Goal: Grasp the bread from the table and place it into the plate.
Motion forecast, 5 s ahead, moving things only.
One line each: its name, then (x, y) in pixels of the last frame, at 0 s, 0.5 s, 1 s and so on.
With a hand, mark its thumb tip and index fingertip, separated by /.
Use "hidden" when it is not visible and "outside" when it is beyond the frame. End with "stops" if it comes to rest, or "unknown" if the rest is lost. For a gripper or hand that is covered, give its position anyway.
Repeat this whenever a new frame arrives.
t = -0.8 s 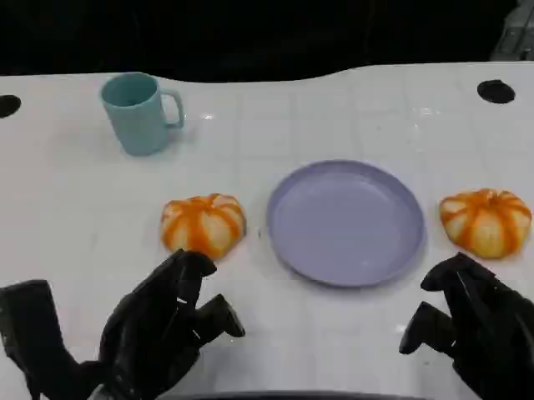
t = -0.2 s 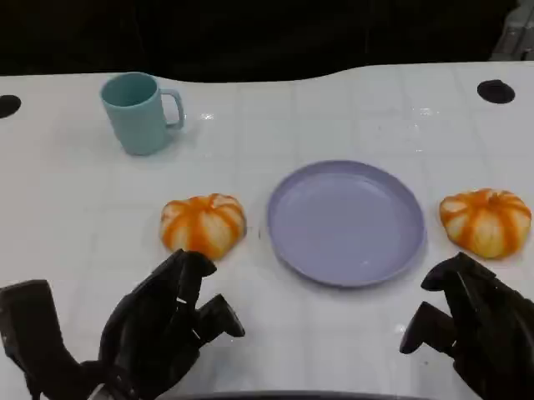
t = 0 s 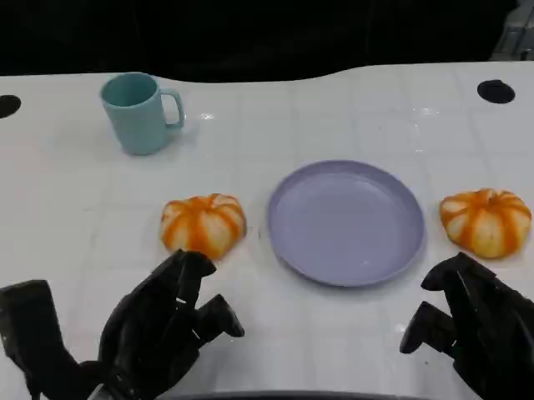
orange striped bread bun: (203, 227) (203, 227) (203, 227) (203, 227) (203, 227) (203, 227) (204, 223) (198, 216) (192, 203) (229, 166) (302, 158)
left robot hand: (240, 333)/(213, 269) (248, 308)/(237, 237) (240, 295)/(249, 210) (215, 293)/(245, 198) (203, 276)/(237, 196) (200, 254)/(231, 193) (205, 245)/(235, 197) (202, 240)/(231, 195) (199, 229)/(227, 186) (233, 194)/(262, 149) (299, 185)/(336, 143)

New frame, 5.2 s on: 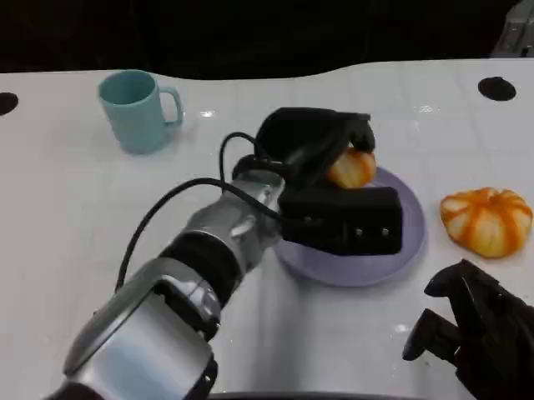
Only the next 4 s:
orange striped bread bun: (333, 162) (332, 187) (333, 209) (336, 228) (337, 240) stops
left robot hand: (328, 188)/(369, 148) (330, 209)/(368, 169) (343, 217)/(369, 167) (362, 217)/(372, 150) (366, 190)/(369, 132) (324, 191)/(320, 140) (280, 258)/(260, 195) (256, 305)/(229, 240) (239, 330)/(211, 266)

